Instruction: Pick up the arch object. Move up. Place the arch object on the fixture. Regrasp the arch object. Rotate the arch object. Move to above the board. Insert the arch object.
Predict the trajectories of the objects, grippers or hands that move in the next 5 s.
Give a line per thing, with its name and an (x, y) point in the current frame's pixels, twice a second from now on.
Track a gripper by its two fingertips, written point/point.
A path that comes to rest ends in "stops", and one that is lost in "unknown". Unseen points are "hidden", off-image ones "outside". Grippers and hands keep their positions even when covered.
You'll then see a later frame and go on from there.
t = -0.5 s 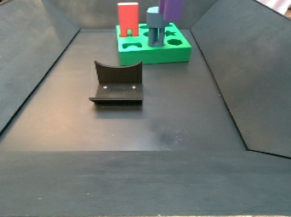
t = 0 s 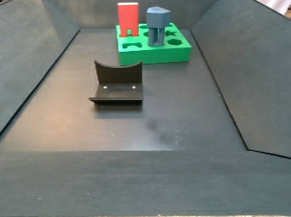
purple arch block: hidden hidden hidden hidden hidden hidden hidden hidden hidden (124, 14) (121, 19)
gripper: outside outside outside outside outside outside outside outside outside outside (112, 4)/(125, 2)

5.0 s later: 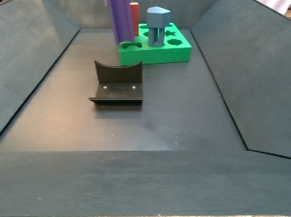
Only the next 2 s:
purple arch block: (121, 19) (124, 22) (127, 25) (127, 27) (127, 29)
gripper: (112, 4)/(125, 2) (119, 10)/(132, 8) (120, 20)/(131, 19) (119, 24)/(131, 22) (120, 27)/(132, 25)

